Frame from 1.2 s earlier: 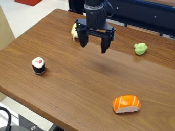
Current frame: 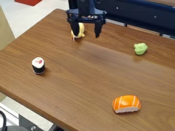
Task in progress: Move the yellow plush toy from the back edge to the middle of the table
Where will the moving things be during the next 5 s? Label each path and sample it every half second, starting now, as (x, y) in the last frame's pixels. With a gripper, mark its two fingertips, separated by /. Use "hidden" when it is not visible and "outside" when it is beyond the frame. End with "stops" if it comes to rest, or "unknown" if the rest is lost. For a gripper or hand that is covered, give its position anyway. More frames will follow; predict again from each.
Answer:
yellow plush duck: (78, 31) (78, 31) (78, 31) (78, 31) (78, 31) (79, 33) (79, 36) (78, 32) (82, 38) (91, 48) (91, 55)
black robot gripper: (76, 36)/(97, 37) (72, 33)/(92, 34) (68, 30)/(86, 31) (68, 33)/(86, 34) (70, 34)/(85, 35) (72, 38)/(84, 38) (73, 41)/(83, 42) (71, 37)/(82, 38) (74, 43)/(85, 45) (83, 52)/(94, 54) (82, 58)/(93, 61)

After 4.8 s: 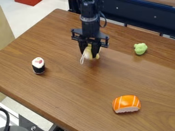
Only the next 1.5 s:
yellow plush duck: (91, 52) (89, 59) (90, 60) (92, 59)
black robot gripper: (83, 55)/(94, 58) (81, 62)/(92, 65) (79, 61)/(93, 65) (77, 55)/(95, 60)

